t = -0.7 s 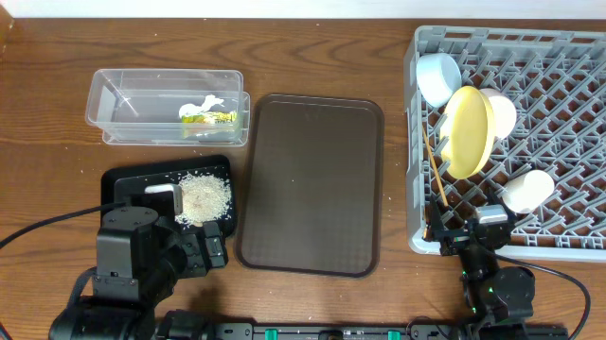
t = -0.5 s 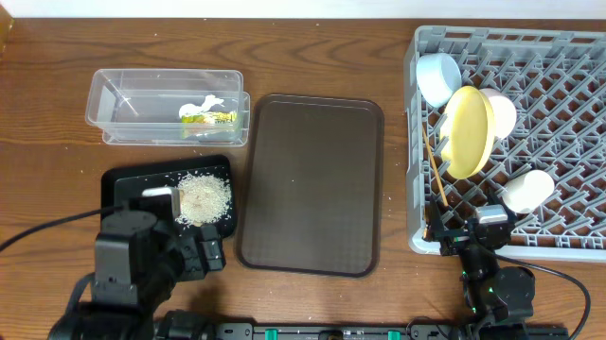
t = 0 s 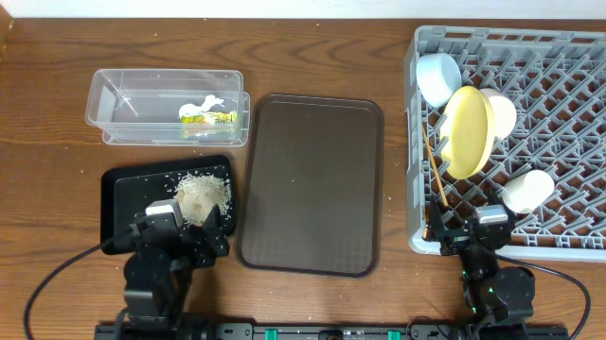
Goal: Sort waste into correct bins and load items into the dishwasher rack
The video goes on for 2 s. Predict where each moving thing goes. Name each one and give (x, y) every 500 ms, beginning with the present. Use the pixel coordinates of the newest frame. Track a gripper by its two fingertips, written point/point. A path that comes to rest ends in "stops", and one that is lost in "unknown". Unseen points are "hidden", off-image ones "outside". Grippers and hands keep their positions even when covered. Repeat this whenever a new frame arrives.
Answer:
robot's left gripper: (166, 214)/(216, 208) (164, 196)/(213, 191) stops

